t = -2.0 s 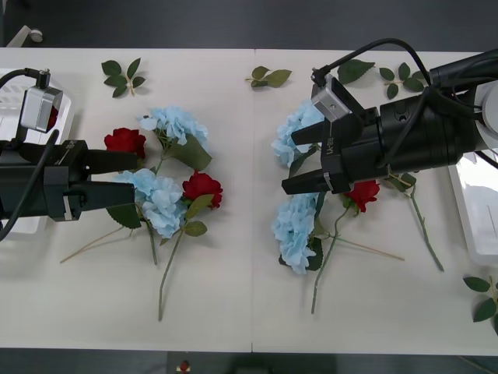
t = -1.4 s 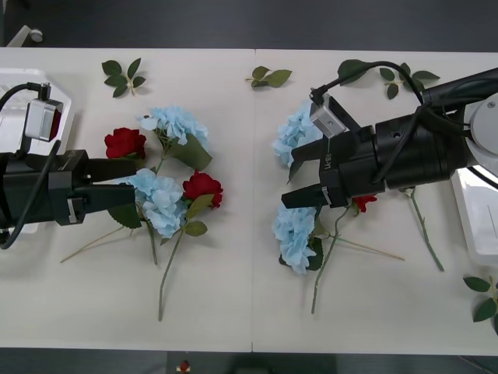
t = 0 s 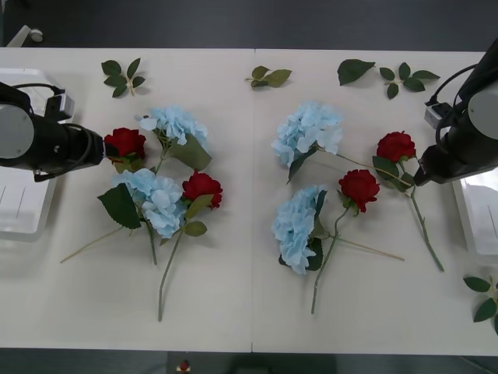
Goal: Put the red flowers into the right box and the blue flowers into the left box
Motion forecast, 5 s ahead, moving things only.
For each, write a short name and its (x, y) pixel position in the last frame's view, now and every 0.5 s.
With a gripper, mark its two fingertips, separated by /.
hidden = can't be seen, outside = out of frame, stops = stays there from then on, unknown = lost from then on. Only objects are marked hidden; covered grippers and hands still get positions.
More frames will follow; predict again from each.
red rose: (133, 183) (133, 183) (133, 183) (130, 185) (128, 189) (111, 152) (118, 136) (124, 121) (167, 154) (209, 187) (237, 171)
red rose: (405, 187) (405, 187) (405, 187) (405, 187) (405, 187) (403, 185) (434, 135) (465, 84) (477, 116) (488, 148) (488, 148)
blue hydrangea: (165, 156) (165, 156) (165, 156) (163, 157) (163, 158) (174, 148) (177, 148) stops
blue hydrangea: (135, 209) (135, 209) (135, 209) (135, 212) (135, 215) (131, 199) (150, 201) (169, 203) stops
blue hydrangea: (324, 144) (324, 144) (324, 144) (324, 144) (324, 144) (324, 144) (345, 136) (366, 127) (394, 133) (422, 139) (422, 139)
robot's left gripper: (115, 152)/(77, 161) (136, 165)/(96, 171) (142, 168)/(103, 175) (138, 174)/(118, 176) (128, 175)/(128, 175) (112, 140)/(112, 141) (101, 94)/(101, 94) (131, 107)/(131, 107) (168, 170)/(168, 170) (217, 175)/(217, 175) (245, 155)/(244, 155)
robot's right gripper: (420, 181)/(466, 169) (410, 188)/(448, 172) (405, 199)/(441, 183) (406, 197)/(442, 182) (394, 204)/(427, 190) (410, 197)/(412, 196) (410, 186)/(410, 186) (492, 105)/(492, 105) outside outside (454, 152)/(491, 127)

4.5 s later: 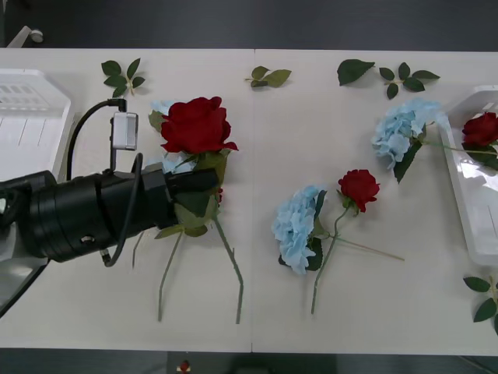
red rose: (209, 187) (237, 171) (258, 146) (267, 145) (265, 146) stops
blue hydrangea: (422, 139) (422, 139) (422, 139) (422, 139) (419, 140) (417, 140) (407, 122) (384, 74) (375, 90) (373, 125) (373, 133)
robot's left gripper: (217, 175)/(217, 175) (245, 155)/(244, 155) (263, 131)/(263, 131) (275, 129)/(275, 129) (275, 129)/(275, 129) (274, 128)/(274, 128) (270, 130)/(270, 130) stops
robot's right gripper: outside (454, 152)/(491, 127) (437, 146)/(469, 116) (428, 163)/(455, 132) (417, 163)/(432, 144) (429, 153)/(429, 152) (398, 138)/(398, 138) (372, 65)/(372, 65) (365, 104)/(365, 104) (370, 137)/(382, 132) (361, 146)/(385, 128)

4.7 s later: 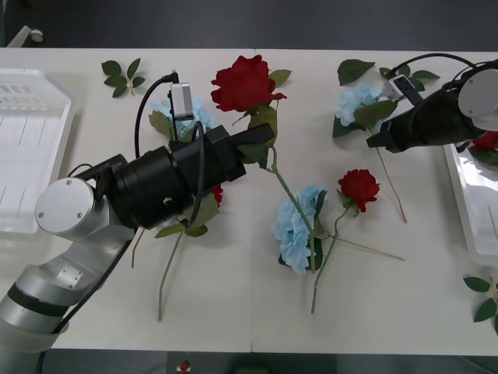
red rose: (261, 146) (261, 145) (262, 143) (267, 138) (269, 136) (269, 136) (267, 136) (286, 130) (360, 122) (451, 117) hidden
robot's left gripper: (270, 129)/(270, 129) (270, 128)/(270, 128) (270, 127)/(270, 127) (279, 116)/(279, 116) (279, 117)/(279, 117) (279, 117)/(279, 117) (279, 116)/(278, 117) (257, 138)/(249, 140) (148, 166)/(150, 162) (139, 111)/(124, 125) (159, 96)/(129, 109)
robot's right gripper: (369, 142)/(391, 131) (372, 137)/(390, 121) (384, 118)/(385, 105) (332, 179)/(341, 155) (312, 234)/(324, 199) (284, 221)/(293, 203) (292, 207)/(292, 206) (292, 206)/(293, 205) (372, 173)/(372, 172) outside outside

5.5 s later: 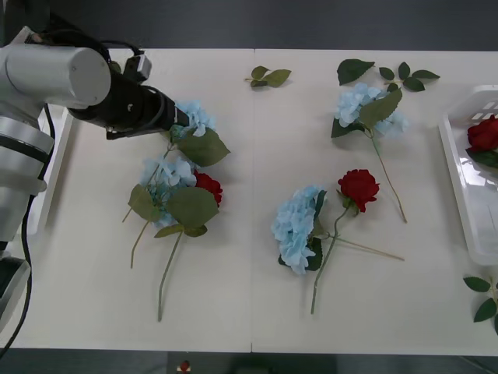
blue hydrangea: (179, 147) (179, 148) (176, 142) (165, 119) (143, 85) (160, 117) (162, 121) (162, 121) (162, 121) (176, 117) (186, 114)
blue hydrangea: (169, 203) (168, 204) (169, 200) (162, 184) (140, 162) (149, 193) (149, 199) stops
blue hydrangea: (373, 134) (373, 134) (373, 134) (373, 134) (373, 134) (373, 135) (370, 138) (381, 85) (360, 49) (284, 50) (236, 49)
robot's left gripper: (185, 121)/(148, 127) (188, 154)/(151, 157) (170, 158)/(163, 159) (162, 118)/(162, 118) (128, 90)/(128, 90) (141, 86)/(111, 96) (162, 126)/(129, 132) (164, 138)/(144, 140) (159, 138)/(159, 138) (190, 126)/(162, 135) (139, 121)/(125, 124)
robot's right gripper: outside outside (458, 130)/(496, 121) (382, 139)/(419, 121) (361, 151)/(396, 136) (364, 157)/(393, 146) (376, 154)/(376, 153) (374, 115)/(375, 115) (361, 54)/(361, 54) (267, 83)/(267, 83) (221, 59)/(221, 59)

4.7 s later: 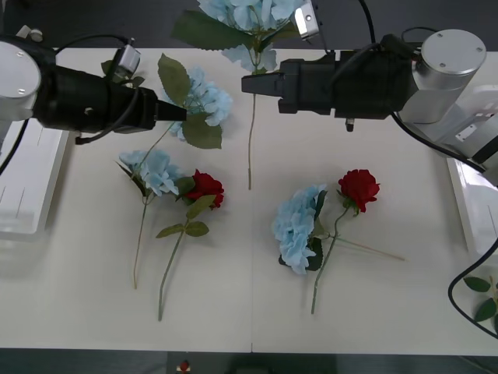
blue hydrangea: (246, 55) (229, 45) (212, 36) (209, 35) (198, 37) (149, 55) hidden hidden hidden (14, 129) (14, 131)
robot's left gripper: (182, 115)/(155, 120) (145, 134)/(138, 131) (242, 154)/(232, 132) (263, 141)/(260, 135) (261, 138)/(261, 138) (186, 137)/(186, 137) (10, 110)/(10, 110) outside outside outside (18, 144)/outside
robot's right gripper: (240, 82)/(240, 82) (213, 53)/(213, 53) (201, 58)/(201, 58) (201, 58)/(201, 58) (199, 59)/(205, 58) (215, 65)/(234, 56) (294, 100)/(312, 103) (323, 154)/(359, 173) (357, 208)/(398, 230) (344, 222)/(383, 240) (334, 222)/(371, 237)

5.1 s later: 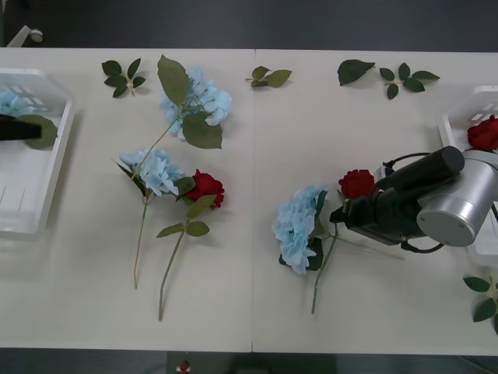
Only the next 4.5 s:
red rose: (345, 225) (345, 225) (352, 231) (354, 233) (357, 235) (370, 225) (426, 164) (471, 115) hidden hidden
blue hydrangea: (186, 114) (186, 114) (186, 114) (160, 98) (134, 82) (113, 69) hidden hidden hidden (2, 161)
robot's left gripper: (40, 130)/(18, 122) (172, 118)/(140, 117) (194, 134)/(159, 132) (190, 122)/(178, 121) (183, 123)/(182, 123) (76, 65)/(76, 66) outside outside outside outside
robot's right gripper: (333, 219)/(370, 235) (334, 221)/(369, 236) (347, 225)/(357, 229) (341, 222)/(360, 230) (349, 229)/(355, 231) (353, 233)/(353, 233) (369, 182)/(369, 182) (494, 129)/(495, 129) outside outside

